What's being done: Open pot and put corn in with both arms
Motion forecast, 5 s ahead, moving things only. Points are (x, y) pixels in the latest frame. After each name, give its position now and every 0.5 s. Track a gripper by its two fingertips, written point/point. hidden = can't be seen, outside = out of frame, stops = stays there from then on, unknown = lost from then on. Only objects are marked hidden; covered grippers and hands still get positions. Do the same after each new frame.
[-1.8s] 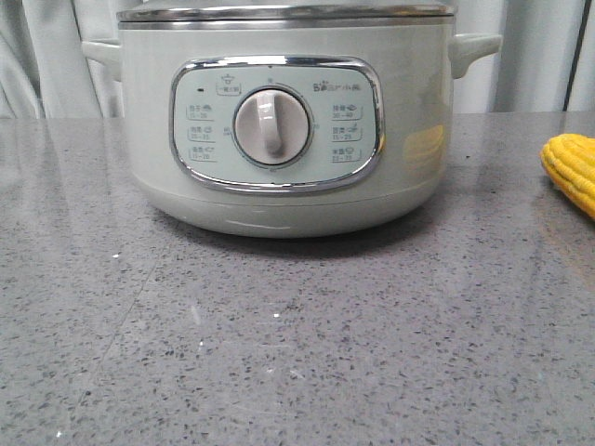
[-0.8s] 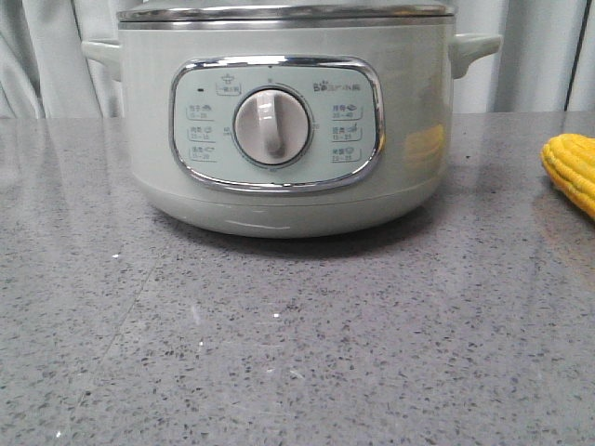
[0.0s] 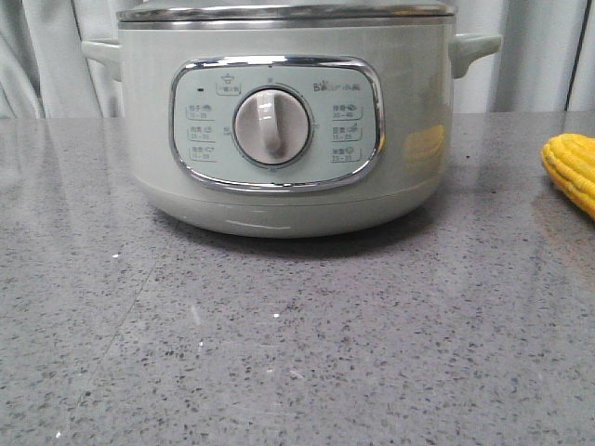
glass pot lid: (286, 9) (286, 9) (286, 9) (286, 9) (286, 9) (286, 9) (286, 9) (286, 9) (286, 9) (285, 9) (273, 8)

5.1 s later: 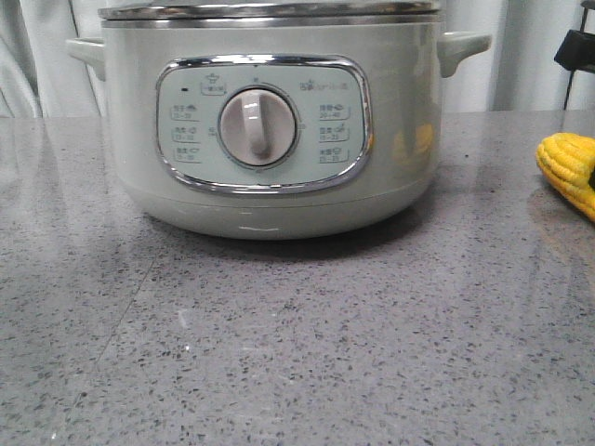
glass pot lid: (270, 7) hidden hidden hidden (17, 111) (35, 163) (44, 198) (48, 205) (50, 210) stops
yellow corn cob: (572, 171) (574, 111) hidden hidden (351, 4) (313, 10) hidden hidden hidden hidden hidden
right gripper: (592, 186)/(593, 165) outside outside outside outside (296, 28)/(340, 19) (286, 71)/(328, 62) (272, 80)/(333, 72) (252, 62)/(350, 61) outside outside

